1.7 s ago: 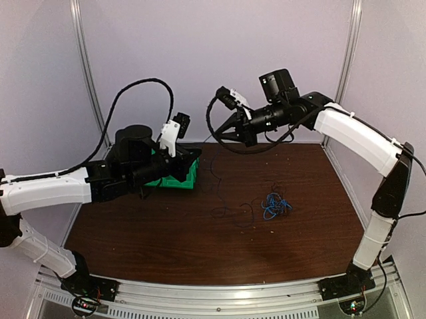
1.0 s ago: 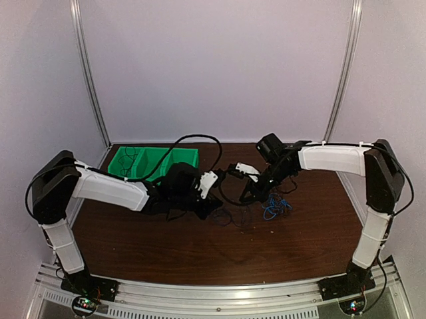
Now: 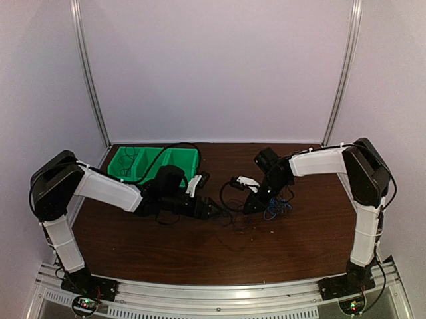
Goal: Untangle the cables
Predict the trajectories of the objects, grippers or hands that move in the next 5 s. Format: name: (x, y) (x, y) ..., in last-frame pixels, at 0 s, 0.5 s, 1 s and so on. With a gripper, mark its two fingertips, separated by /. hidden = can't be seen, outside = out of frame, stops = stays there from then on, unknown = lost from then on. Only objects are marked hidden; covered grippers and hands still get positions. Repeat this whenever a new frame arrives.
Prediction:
thin dark navy cable: (234, 217) (234, 217) (236, 217) (234, 207) (199, 148) (140, 98) (124, 98) (122, 87) (147, 128) (173, 185) (173, 192)
robot's left gripper: (211, 210)/(222, 211) (214, 220)/(224, 217) (227, 208)/(229, 207) (223, 190)/(223, 190) (186, 97)/(186, 97) (122, 33)/(122, 33) (91, 12)/(91, 12) outside (154, 111)/(154, 111) (171, 182)/(172, 182) (165, 190)/(170, 190)
robot's right gripper: (245, 213)/(246, 211) (244, 214)/(245, 211) (244, 214)/(245, 212) (268, 172)/(273, 163) (278, 184)/(283, 178) (277, 184)/(282, 177) (276, 187)/(281, 180) (276, 187)/(281, 180) (276, 190)/(280, 184) (275, 194)/(280, 188) (275, 194)/(280, 188)

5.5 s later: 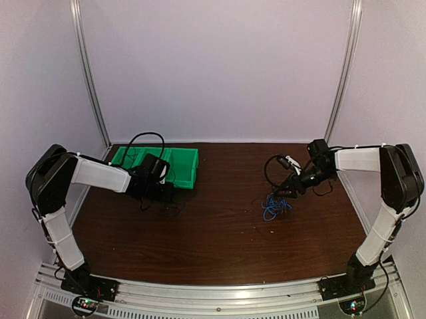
thin dark navy cable: (174, 195) (173, 195) (160, 178) (147, 168) (133, 158) (124, 154) (125, 157) (126, 158) (126, 163) stops
robot's left gripper: (164, 193)/(174, 194) (168, 190)/(171, 190) (162, 179)/(162, 179) (128, 123)/(128, 123) (113, 127)/(113, 127) (112, 140)/(112, 140) (119, 147)/(119, 147) (121, 147)/(121, 147) (133, 164)/(133, 164) (123, 151)/(133, 150) (112, 138)/(124, 135)

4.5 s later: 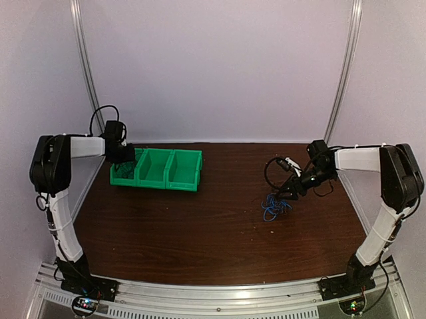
robot's left gripper: (126, 157)/(134, 156) (113, 136)/(126, 132) (107, 150)/(116, 146) (116, 155)/(117, 155) (127, 149)/(127, 149) (133, 163)/(133, 163) (118, 143)/(130, 139) (156, 130)/(167, 132) (224, 188)/(232, 195) (246, 188)/(251, 196) (257, 200)/(260, 207)
robot's right gripper: (276, 197)/(280, 191) (276, 197)/(280, 191) (276, 198)/(280, 192) (276, 198)/(280, 192) (276, 199)/(280, 193) (276, 200)/(280, 193) (276, 196)/(282, 187) (288, 178)/(297, 169) (279, 190)/(286, 183) (280, 195)/(286, 188) (280, 195)/(286, 188)

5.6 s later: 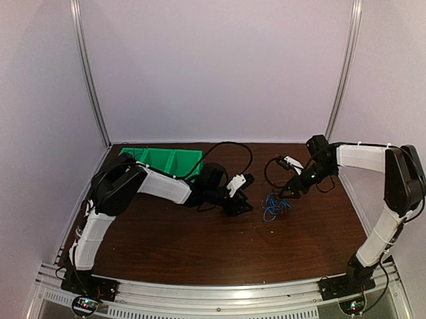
bright blue cable: (275, 206) (275, 206) (268, 207) (226, 201) (229, 195) (233, 206) (225, 211) (212, 213) (209, 212) (229, 198) (261, 185)
long thin dark brown cable: (274, 197) (274, 197) (268, 188) (237, 165) (231, 157) (222, 138) (203, 126) (177, 120) (177, 124) (189, 119) (199, 104)
thin reddish brown cable: (277, 198) (277, 198) (271, 202) (235, 206) (225, 208) (225, 200) (215, 204) (198, 216) (197, 217) (221, 204) (254, 188)
robot's left gripper: (247, 200)/(252, 209) (257, 205)/(258, 206) (256, 155)/(256, 155) (244, 97)/(245, 97) (232, 78)/(232, 78) (222, 49)/(222, 49) outside outside (162, 1)/(162, 1) outside outside
robot's right gripper: (279, 197)/(286, 189) (277, 200)/(282, 191) (266, 195)/(267, 182) (252, 187)/(252, 183) (250, 169)/(248, 150) (221, 175)/(221, 174) (245, 182)/(245, 182) (243, 187)/(247, 174) (203, 220)/(203, 203) (218, 205)/(218, 205) (286, 173)/(286, 173)

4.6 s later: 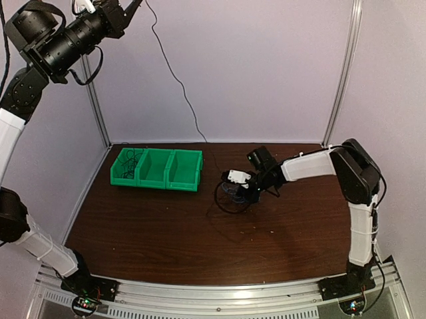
bright blue cable: (237, 193) (270, 182) (300, 173) (311, 184) (314, 189) (312, 190) (307, 191) (270, 187) (212, 182) stops
long thin dark brown cable: (193, 116) (202, 99) (209, 85) (205, 100) (200, 121) (196, 146) (192, 159) (199, 135) (210, 111) (193, 135) (176, 157)
thin reddish brown cable: (230, 199) (263, 184) (293, 171) (302, 182) (305, 189) (304, 193) (299, 194) (263, 185) (211, 177) stops
robot's left gripper: outside outside outside outside (138, 31)/(138, 31) (155, 73)/(155, 73) (148, 79)/(149, 79) (134, 73)/(134, 73) (127, 66)/(127, 66) (147, 91)/(148, 91) (149, 106)/(149, 106)
robot's right gripper: (240, 194)/(240, 194) (289, 172)/(289, 172) (295, 172)/(295, 172) (305, 181)/(308, 177) (306, 193)/(311, 172) (272, 196)/(275, 180) (262, 190)/(263, 186) (245, 105)/(245, 105) (267, 75)/(267, 75) (250, 133)/(250, 133) (204, 142)/(204, 142)

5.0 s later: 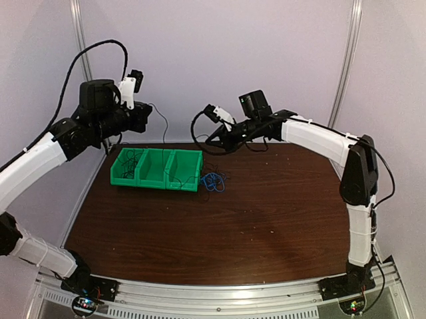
long thin dark brown cable: (177, 158) (163, 145) (160, 142) (162, 144) (175, 149) (185, 154) (186, 162) (187, 169) stops
robot's left gripper: (150, 109)/(150, 109) (140, 84)/(140, 84) (134, 80)/(134, 80) (140, 86)/(140, 86) (166, 97)/(166, 97) (172, 88)/(172, 88) (178, 115)/(179, 115) (180, 149)/(180, 149) (189, 163)/(189, 163) (177, 166)/(178, 166) (170, 155)/(181, 154)
robot's right gripper: (207, 143)/(207, 143) (182, 140)/(182, 140) (175, 127)/(175, 126) (184, 142)/(184, 142) (191, 159)/(195, 153) (208, 167)/(214, 152) (242, 182)/(249, 164) (259, 184)/(267, 166) (265, 183)/(273, 166) (264, 184)/(272, 167) (250, 175)/(257, 161)

